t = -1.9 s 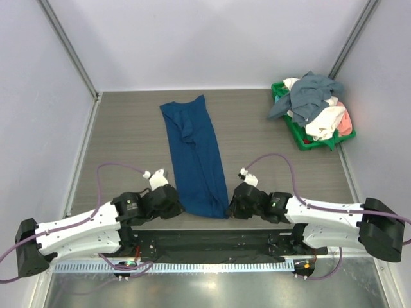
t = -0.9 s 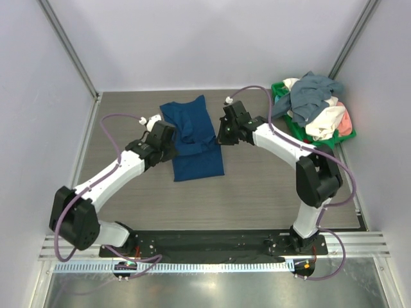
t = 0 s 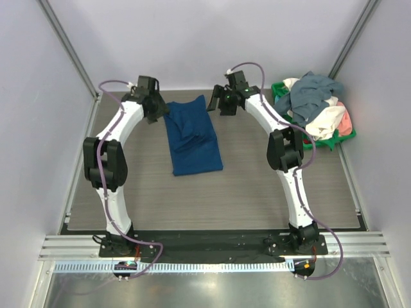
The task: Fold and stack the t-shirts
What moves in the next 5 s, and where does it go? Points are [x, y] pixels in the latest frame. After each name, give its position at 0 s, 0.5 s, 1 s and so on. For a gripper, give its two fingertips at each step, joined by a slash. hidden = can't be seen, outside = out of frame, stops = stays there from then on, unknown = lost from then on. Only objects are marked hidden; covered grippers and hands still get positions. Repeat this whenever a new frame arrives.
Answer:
blue t-shirt with cartoon print: [192, 136] [192, 136] [192, 136] [192, 136] [190, 142] [189, 142] [189, 142] [189, 142] [190, 145] [197, 159] [196, 163]
robot's left gripper: [159, 120]/[169, 114] [173, 158]/[182, 154] [177, 168]/[183, 165] [177, 169]/[182, 167] [173, 176]/[181, 172] [164, 178]/[176, 171] [164, 188]/[176, 182] [171, 181]/[179, 175] [176, 182]/[176, 182] [178, 183]/[178, 183] [171, 171]/[172, 171]
robot's right gripper: [207, 111]/[220, 114] [197, 144]/[208, 144] [188, 149]/[198, 148] [185, 143]/[196, 142] [183, 114]/[195, 116] [212, 146]/[227, 149] [213, 175]/[225, 177] [215, 173]/[218, 174] [220, 177]/[220, 177] [227, 185]/[227, 185] [226, 164]/[226, 164]

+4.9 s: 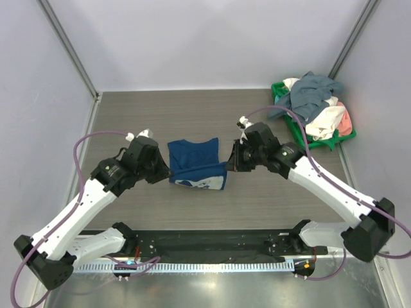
blue t-shirt with cartoon print: [196, 164] [193, 161] [195, 156] stops
robot's left gripper: [171, 173]/[172, 173] [164, 150]/[164, 150] [168, 136]/[169, 136] [169, 135]/[170, 134] [154, 122]/[164, 116] [184, 163]/[191, 159] [181, 168]/[189, 165] [141, 139]/[153, 135] [143, 155]/[156, 148] [164, 156]/[175, 150] [178, 145]/[179, 145]
robot's right gripper: [226, 168]/[227, 168] [220, 142]/[221, 142] [218, 133]/[219, 134] [215, 133]/[215, 133] [216, 118]/[230, 121] [201, 159]/[208, 160] [205, 167]/[211, 168] [201, 142]/[214, 142] [222, 172]/[236, 170] [223, 175]/[238, 173] [224, 177]/[238, 174]

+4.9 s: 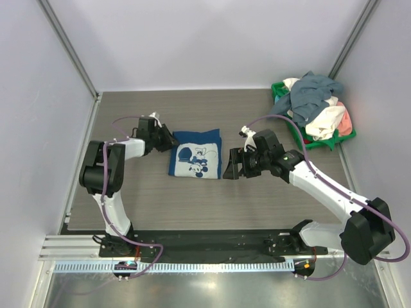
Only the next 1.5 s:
blue t-shirt with cartoon print: [195, 155] [180, 144] [144, 125] [120, 114]
robot's left gripper: [175, 145]/[179, 143] [163, 131]/[163, 131] [125, 114]/[126, 114] [94, 96]/[100, 95]
robot's right gripper: [224, 176]/[238, 174] [223, 177]/[238, 175] [222, 181]/[235, 179] [218, 183]/[232, 182]

